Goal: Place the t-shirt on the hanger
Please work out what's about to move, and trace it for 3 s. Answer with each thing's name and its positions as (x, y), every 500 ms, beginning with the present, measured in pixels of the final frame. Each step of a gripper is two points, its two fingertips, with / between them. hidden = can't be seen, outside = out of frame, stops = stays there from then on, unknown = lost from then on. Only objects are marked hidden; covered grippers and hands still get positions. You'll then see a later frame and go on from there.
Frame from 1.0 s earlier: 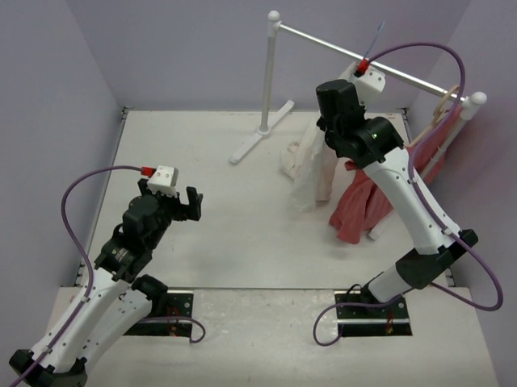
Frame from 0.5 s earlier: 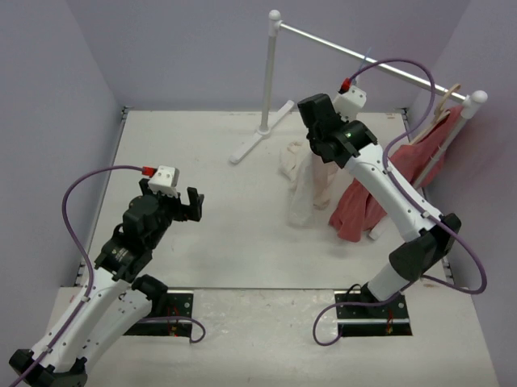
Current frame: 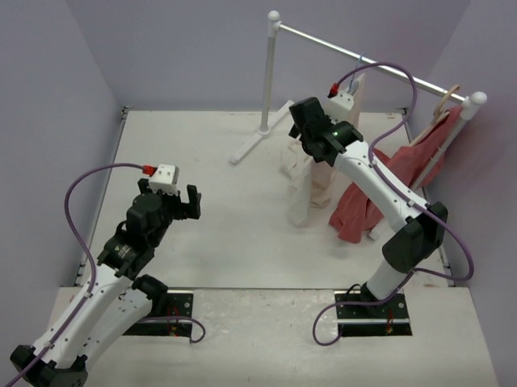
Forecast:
robot's left gripper: (168, 189)/(199, 194) (134, 195)/(165, 185) (125, 196)/(156, 184) stops
robot's right gripper: (304, 131)/(329, 144) (307, 141)/(339, 149) (386, 177)/(420, 180) (385, 209)/(421, 214) (385, 211)/(420, 216) stops

